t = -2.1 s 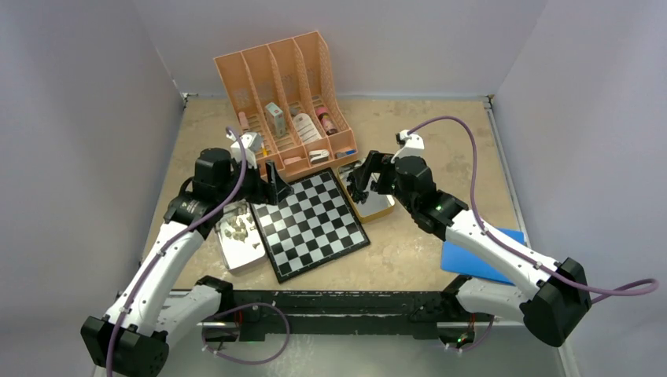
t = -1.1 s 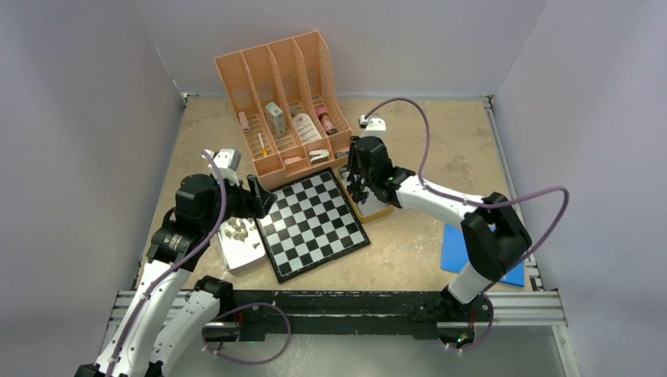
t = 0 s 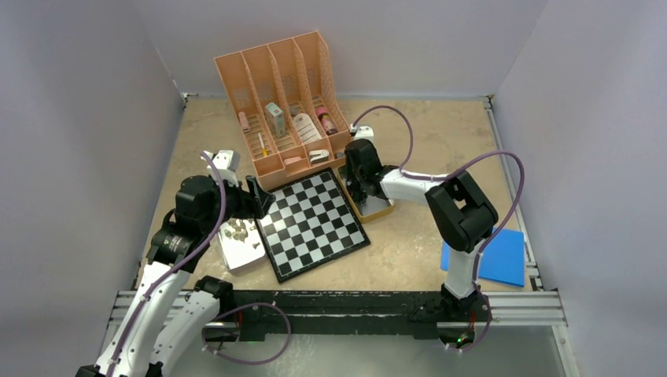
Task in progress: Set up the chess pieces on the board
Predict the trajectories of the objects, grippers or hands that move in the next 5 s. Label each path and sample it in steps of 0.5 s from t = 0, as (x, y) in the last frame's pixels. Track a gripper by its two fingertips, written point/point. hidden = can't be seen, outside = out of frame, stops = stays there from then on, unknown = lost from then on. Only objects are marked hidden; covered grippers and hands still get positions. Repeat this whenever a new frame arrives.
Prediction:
robot's right gripper: (349, 166)/(355, 166) (351, 168)/(356, 168) (350, 168)/(355, 168) (350, 170)/(355, 169) (350, 170)/(354, 169) (348, 173)/(352, 172) (352, 169)/(353, 168) (347, 159)/(349, 159) (324, 165)/(326, 165) (310, 180)/(314, 179) (310, 184)/(317, 182)

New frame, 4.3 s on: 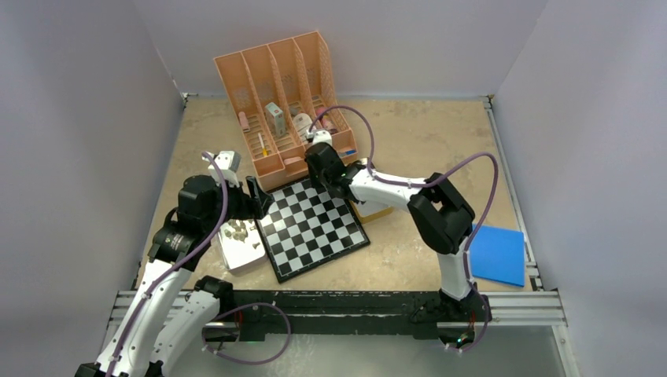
robot's right gripper: (313, 176)/(316, 175) (309, 183)/(316, 181) (312, 186)/(315, 185) (312, 179)/(314, 178) (308, 177)/(310, 177) (307, 177)/(310, 176) (306, 178)/(308, 177) (302, 180)/(309, 178) (301, 181)/(308, 179) (302, 181)/(311, 178) (324, 166)/(332, 164)

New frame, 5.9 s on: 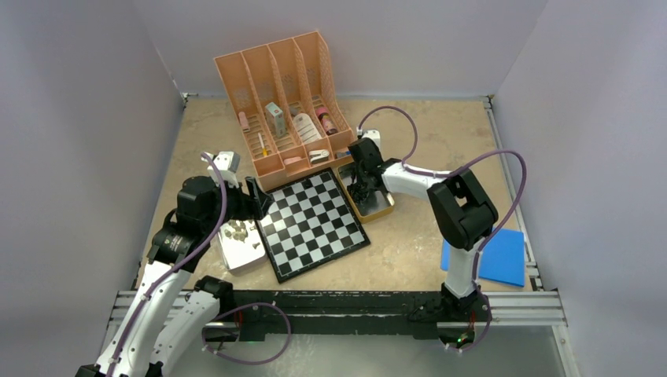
robot's right gripper: (364, 175)/(369, 175) (364, 175)/(369, 175) (366, 176)/(368, 175) (367, 171)/(369, 171) (364, 179)/(369, 179) (365, 181)/(369, 180) (368, 179)/(369, 179) (337, 167)/(339, 167) (330, 183)/(331, 183) stops

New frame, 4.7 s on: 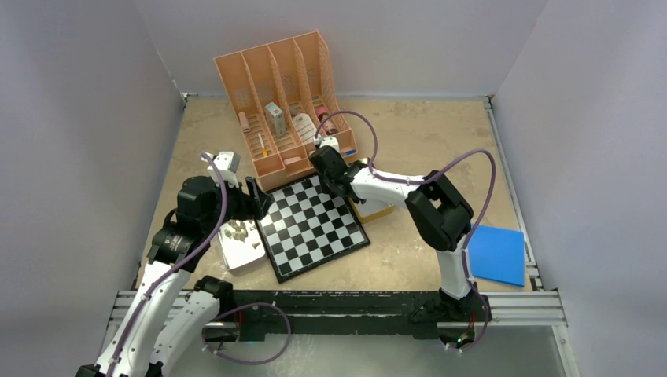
robot's right gripper: (327, 184)/(330, 183) (325, 184)/(330, 183) (326, 174)/(334, 172) (353, 167)/(360, 166) (363, 172)/(368, 171) (357, 170)/(362, 169) (355, 166)/(360, 166) (357, 168)/(360, 167) (361, 166)/(363, 166) (350, 155)/(351, 155) (318, 177)/(319, 177)

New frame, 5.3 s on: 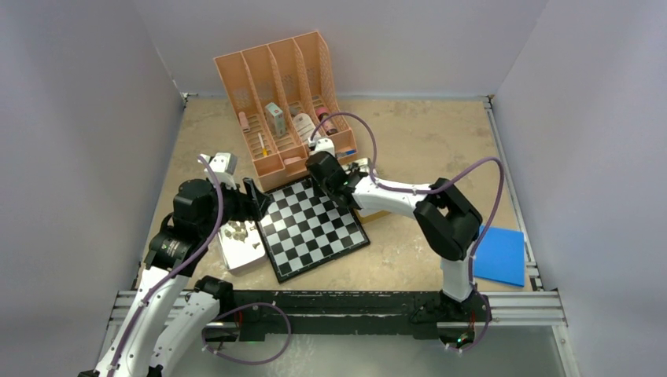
robot's right gripper: (317, 183)/(319, 183) (318, 188)/(319, 187) (319, 187)/(321, 186) (318, 186)/(320, 186) (318, 185)/(320, 184) (317, 185)/(321, 184) (314, 180)/(319, 179) (330, 162)/(336, 161) (358, 167)/(364, 166) (353, 174)/(359, 173) (354, 173)/(358, 173)

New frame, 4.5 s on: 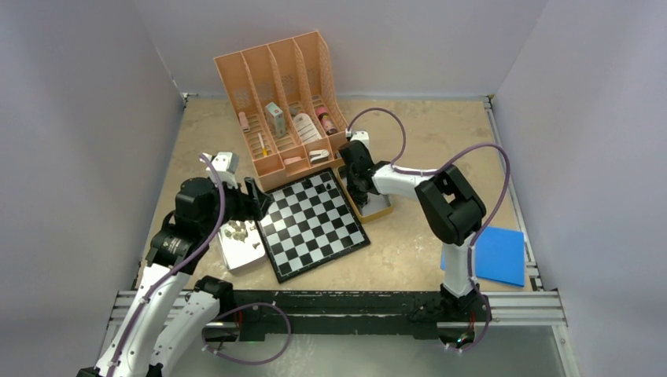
robot's right gripper: (353, 174)/(359, 173) (354, 173)/(358, 173) (354, 172)/(359, 171) (354, 173)/(358, 172) (354, 174)/(358, 173) (354, 175)/(358, 174) (354, 176)/(356, 176) (354, 171)/(356, 171) (326, 164)/(327, 163) (306, 186)/(307, 186) (307, 187)/(309, 187)

